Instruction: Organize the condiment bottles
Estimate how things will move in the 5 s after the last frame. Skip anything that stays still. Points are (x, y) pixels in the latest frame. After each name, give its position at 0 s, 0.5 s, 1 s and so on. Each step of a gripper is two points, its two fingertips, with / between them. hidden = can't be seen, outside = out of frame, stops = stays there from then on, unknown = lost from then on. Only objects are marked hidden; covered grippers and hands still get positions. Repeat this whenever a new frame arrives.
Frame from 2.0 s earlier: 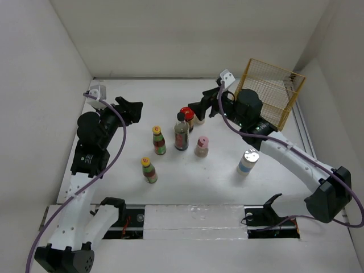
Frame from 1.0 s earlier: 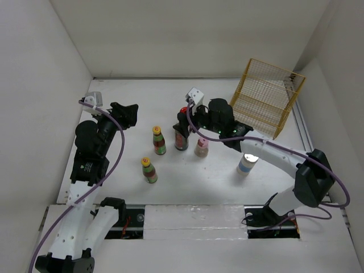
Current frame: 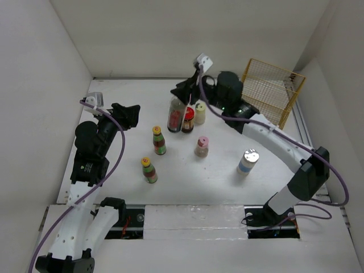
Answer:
tall dark sauce bottle with black cap: (177, 111) (232, 56) (257, 54) (265, 55) (263, 61) (251, 81) stops
robot's left gripper: (125, 106)/(138, 105) (126, 106)/(139, 105) (127, 105)/(140, 104) (127, 105)/(140, 104) (128, 105)/(141, 104) (128, 105)/(140, 104) (127, 105)/(140, 104) (118, 109)/(129, 104) (105, 114)/(116, 105) (108, 114)/(119, 105) (109, 113)/(120, 104)
robot's right gripper: (172, 89)/(177, 84) (233, 19)/(242, 17) (266, 17)/(275, 17) (274, 23)/(281, 24) (267, 33)/(275, 34) (255, 58)/(262, 59) (251, 54)/(268, 55) (222, 48)/(222, 48) (152, 143)/(153, 123) (145, 170)/(144, 151) (140, 164)/(140, 157)

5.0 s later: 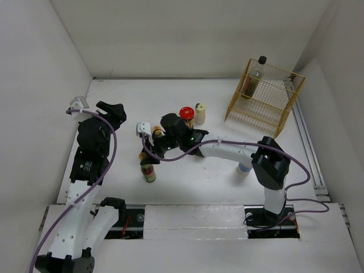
green-label sauce bottle with yellow cap: (147, 169) (159, 145) (230, 66) (265, 70) (282, 64) (277, 77) (268, 86) (263, 90) stops
green-label sauce bottle with yellow cap: (159, 141) hidden (165, 130) (166, 129) (166, 129) (166, 129) (166, 129) (166, 129) (166, 129) (166, 129) (158, 122)
robot's left gripper: (109, 113)/(120, 104) (109, 112)/(121, 104) (109, 112)/(121, 104) (110, 112)/(121, 104) (113, 111)/(125, 103) (121, 111)/(135, 104) (132, 115)/(146, 109) (143, 116)/(157, 111) (153, 123)/(168, 122) (161, 132)/(170, 133) (154, 129)/(164, 129)
robot's right gripper: (140, 164)/(140, 157) (148, 138)/(149, 130) (234, 50)/(243, 47) (268, 47)/(277, 48) (289, 40)/(297, 41) (282, 54)/(290, 56) (267, 74)/(274, 75) (264, 66)/(282, 70) (264, 59)/(283, 63) (261, 63)/(279, 66) (252, 60)/(271, 60)

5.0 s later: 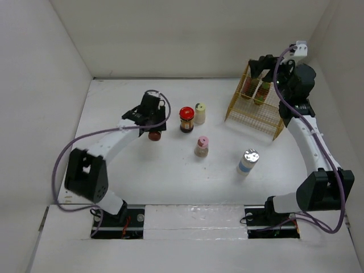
green-label sauce bottle with yellow cap: (158, 122) (158, 114) (161, 112) (164, 114) (166, 113) (191, 99) (242, 72) (284, 70) (296, 69) (292, 79) (280, 96)
robot's left gripper: (153, 126)/(163, 126) (151, 113)/(162, 115) (157, 116)/(167, 120) (161, 117)/(170, 122) (162, 117)/(171, 122) (149, 108)/(169, 117) (141, 109)/(163, 111) stops
robot's right gripper: (249, 61)/(267, 60) (190, 86)/(192, 74) (175, 93)/(172, 86) (166, 96)/(163, 91) (165, 95)/(163, 92) (178, 83)/(178, 80) (256, 46)/(262, 46) (299, 48)/(307, 50) (305, 46)/(312, 48) (294, 63)/(302, 64) (286, 77)/(293, 79)

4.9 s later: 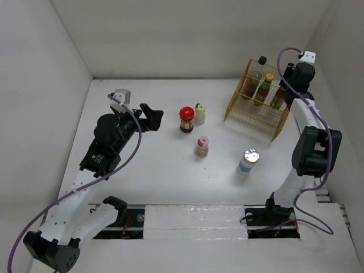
sauce jar with red lid: (187, 120) (187, 120) (187, 120) (187, 120) (187, 120) (187, 120) (186, 120) (210, 92) (241, 84) (258, 83) (249, 92)
robot's left gripper: (141, 109)/(162, 111) (141, 110)/(163, 111) (141, 110)/(163, 111) (144, 110)/(152, 109) (140, 110)/(154, 110) stops
robot's right gripper: (286, 76)/(293, 78) (285, 78)/(293, 81) (294, 64)/(301, 66) (197, 85)/(212, 79) (181, 117)/(196, 109) (180, 122)/(193, 115) (177, 115)/(189, 109) (196, 91)/(209, 86) (248, 68)/(262, 68) (254, 68)/(269, 68) (246, 77)/(260, 77)

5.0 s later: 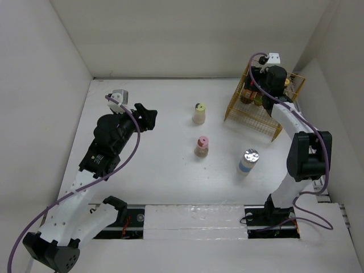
sauce jar with red lid: (249, 92) (246, 99) (247, 98) (247, 97) (247, 97) (247, 97) (247, 96) hidden (247, 97) hidden (249, 98)
blue-label shaker with silver lid: (247, 162) (247, 162) (247, 162) (247, 162) (247, 162) (250, 155) (250, 106) (247, 100) (243, 107) stops
robot's right gripper: (246, 78)/(259, 79) (242, 86)/(255, 87) (250, 81)/(253, 81) (246, 135)/(267, 139) (241, 151)/(261, 154) (245, 144)/(259, 145) (248, 93)/(261, 95) (245, 86)/(257, 88) (240, 93)/(252, 95) (233, 87)/(246, 87) (195, 110)/(211, 104)

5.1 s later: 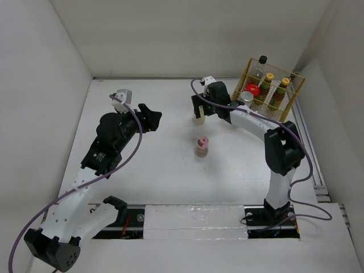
small shaker with pale yellow lid: (200, 114) (200, 114) (200, 114) (201, 113) (215, 106) (259, 94) (259, 108) (257, 113) stops
robot's right gripper: (195, 112)/(210, 106) (193, 103)/(207, 99) (196, 106)/(205, 103) (195, 111)/(204, 108) (209, 95)/(219, 92) (261, 92)/(273, 94) (257, 105)/(268, 108) (253, 109)/(263, 112) (254, 97)/(267, 100) (198, 139)/(214, 130) (199, 146)/(209, 141)

